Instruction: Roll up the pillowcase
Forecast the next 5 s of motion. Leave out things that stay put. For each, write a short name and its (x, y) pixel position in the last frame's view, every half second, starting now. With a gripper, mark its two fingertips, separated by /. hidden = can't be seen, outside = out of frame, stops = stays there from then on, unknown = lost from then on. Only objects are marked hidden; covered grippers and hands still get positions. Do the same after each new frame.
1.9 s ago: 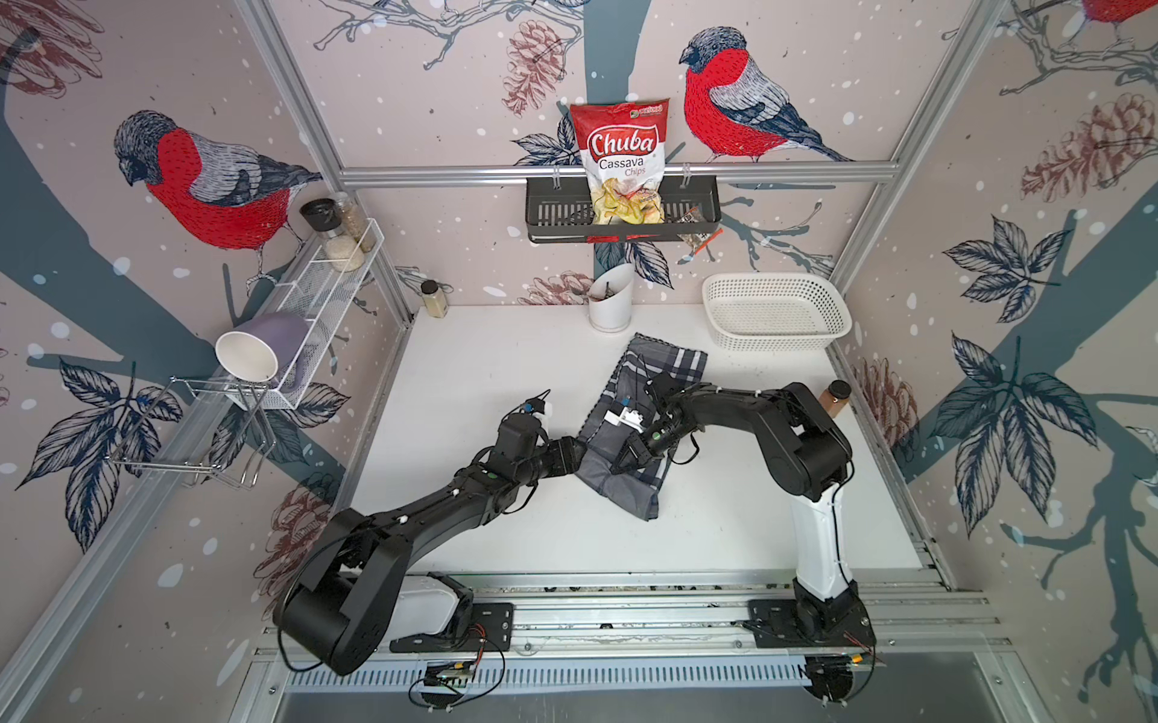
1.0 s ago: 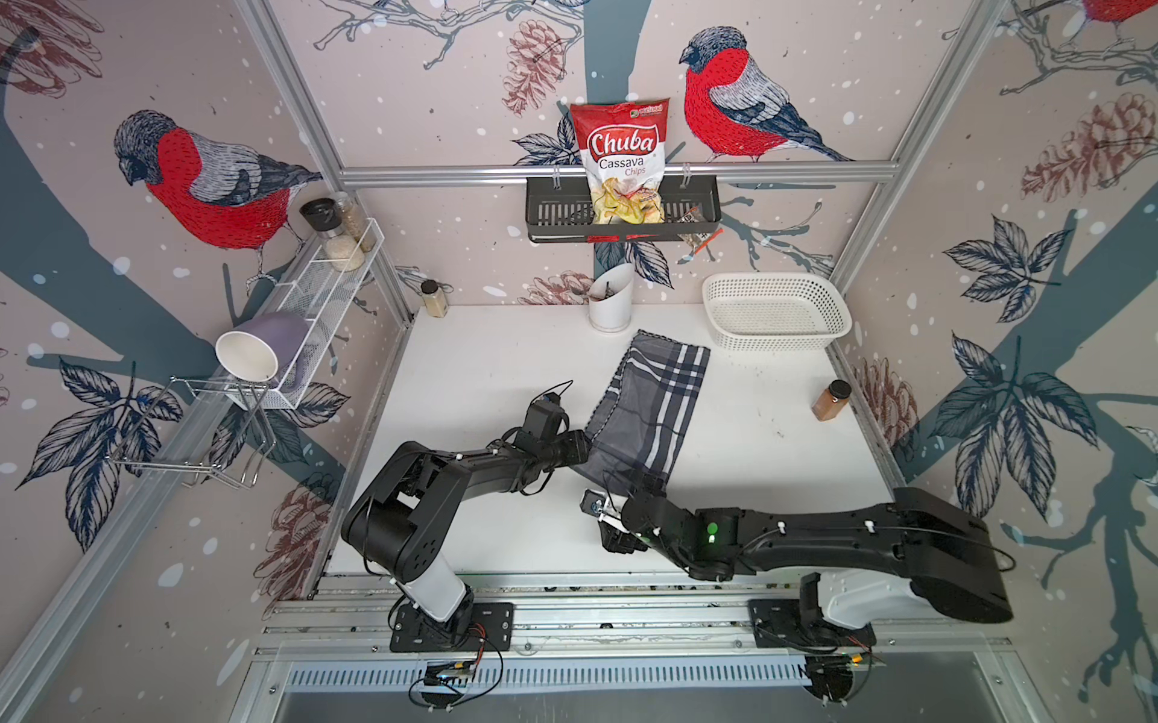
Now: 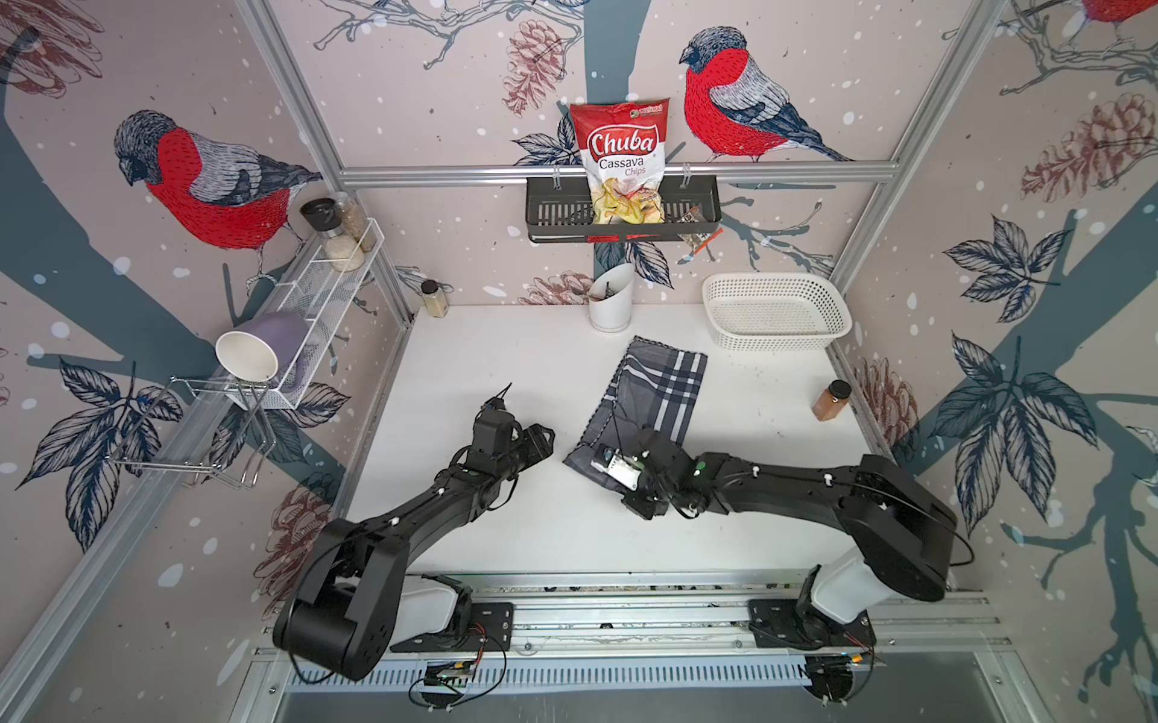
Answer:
robot's left gripper: (531, 445)/(553, 433) (555, 442)/(579, 438) (562, 459)/(579, 456) (564, 461)/(577, 459) (565, 459)/(578, 457) (560, 457)/(576, 454) (522, 443)/(546, 433) (543, 442)/(573, 438) (551, 455)/(572, 452) (551, 453)/(572, 450) (528, 439)/(563, 432)
robot's right gripper: (618, 490)/(619, 487) (613, 477)/(613, 476) (615, 485)/(621, 484) (607, 459)/(638, 428) (596, 526)/(613, 479) (605, 497)/(612, 481) (603, 491)/(604, 489) (609, 466)/(610, 466) (604, 456)/(623, 447) (599, 504)/(616, 460) (616, 485)/(616, 485)

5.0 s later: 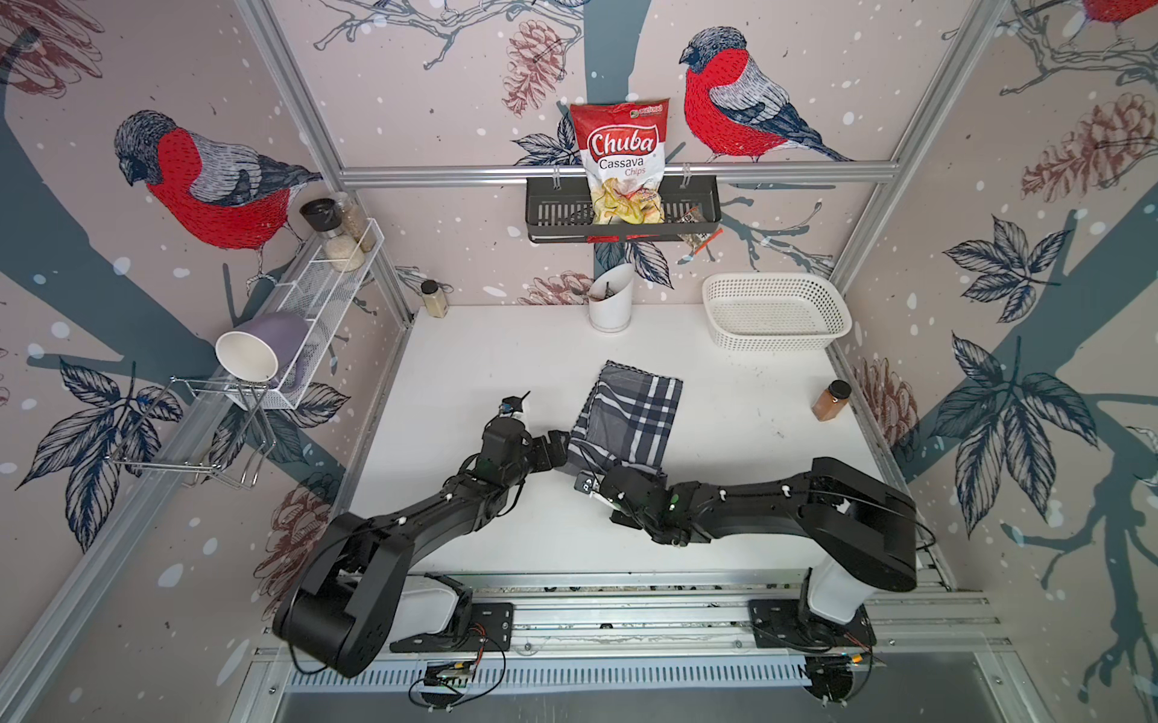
grey plaid pillowcase: (624, 427) (619, 445) (618, 445) (618, 442) (620, 437) (619, 439) (622, 451) (622, 445) (625, 441) stops
robot's left gripper: (532, 441)/(567, 435) (527, 442)/(561, 437) (549, 448)/(572, 446) (560, 447)/(579, 445) (564, 448)/(583, 446) (535, 429)/(563, 422) (541, 438)/(570, 432) (559, 444)/(572, 441) (558, 440)/(572, 437) (559, 426)/(575, 423) (598, 449)/(612, 448)
robot's right gripper: (616, 485)/(616, 483) (612, 481)/(613, 480) (613, 477)/(615, 478) (605, 460)/(632, 434) (604, 495)/(624, 454) (618, 477)/(619, 475) (611, 481)/(612, 480) (604, 472)/(619, 466) (601, 482)/(627, 442) (623, 463)/(649, 444) (616, 459)/(642, 445)

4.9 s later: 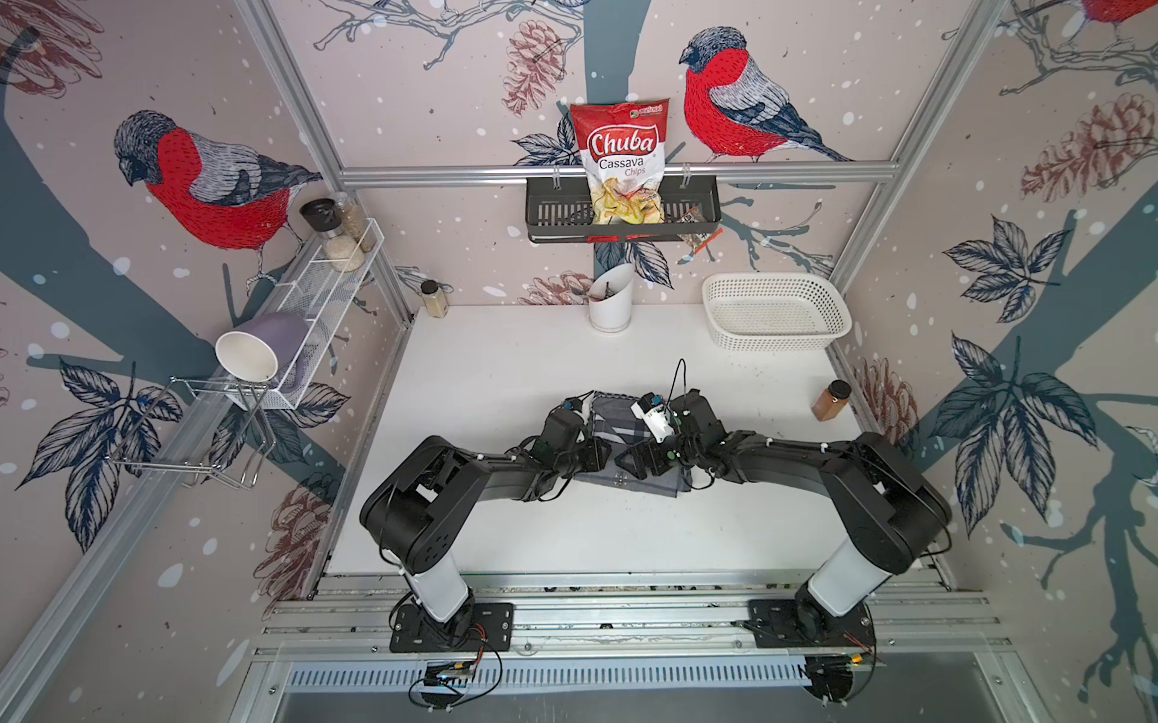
grey plaid pillowcase: (631, 443) (642, 439) (639, 436) (621, 432) (612, 437) (609, 443) (608, 444) (606, 439) (604, 439) stops
robot's left gripper: (596, 450)/(611, 449) (605, 443)/(618, 443) (602, 443)/(616, 442) (599, 443)/(613, 442) (531, 438)/(550, 425) (542, 433)/(566, 426) (548, 433)/(572, 426) (549, 437)/(563, 432) (548, 437)/(563, 432) (515, 429)/(538, 416) (544, 429)/(575, 423)
robot's right gripper: (617, 461)/(642, 446) (644, 430)/(669, 432) (613, 479)/(644, 444) (626, 483)/(646, 446) (616, 477)/(617, 475) (604, 459)/(605, 459) (598, 461)/(606, 463) (572, 468)/(602, 430) (593, 486)/(608, 444) (605, 461)/(607, 459) (593, 460)/(594, 460)

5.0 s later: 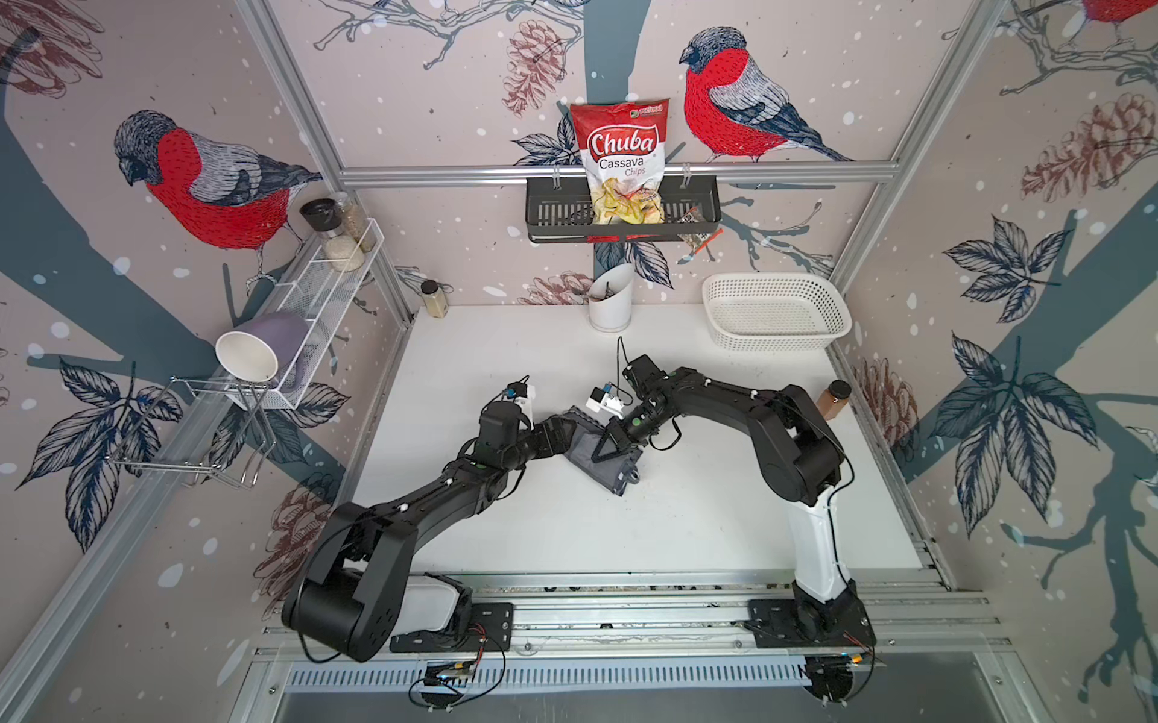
grey plaid pillowcase: (603, 448) (598, 451) (596, 450) (598, 441) (603, 452) (603, 455) (603, 452) (609, 441) (625, 421) (739, 315) (785, 281)
robot's left gripper: (544, 429)/(575, 423) (546, 435)/(567, 431) (543, 439)/(564, 434) (516, 433)/(548, 422) (536, 429)/(572, 422) (542, 436)/(569, 431) (542, 436)/(569, 431) (538, 437)/(566, 431) (505, 427)/(535, 412) (487, 437)/(517, 419) (481, 444)/(513, 427)
robot's right gripper: (593, 460)/(594, 460) (594, 447)/(623, 433) (586, 485)/(599, 447) (604, 448)/(606, 446) (603, 461)/(604, 461) (602, 443)/(627, 437) (584, 493)/(605, 450) (596, 466)/(602, 454) (624, 447)/(625, 445) (746, 310)/(748, 309) (807, 270)/(809, 269)

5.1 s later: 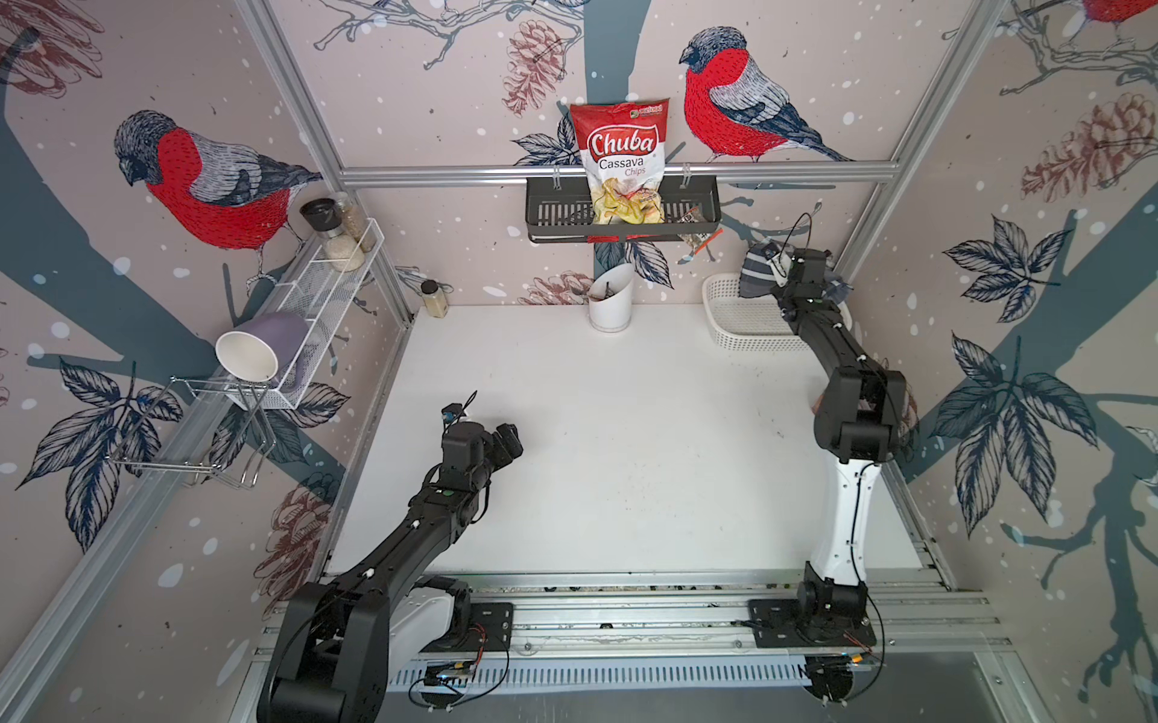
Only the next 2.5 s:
grey plaid pillowcase: (789, 278) (774, 310) stops
robot's left gripper: (481, 445)/(513, 428) (483, 442)/(514, 425) (455, 424)/(492, 406) (415, 441)/(458, 422) (428, 429)/(470, 416) (437, 409)/(479, 399)
robot's right gripper: (796, 276)/(798, 275) (768, 313)/(799, 292) (769, 283)/(816, 271) (730, 389)/(778, 386) (777, 419)/(824, 432) (763, 411)/(809, 416)

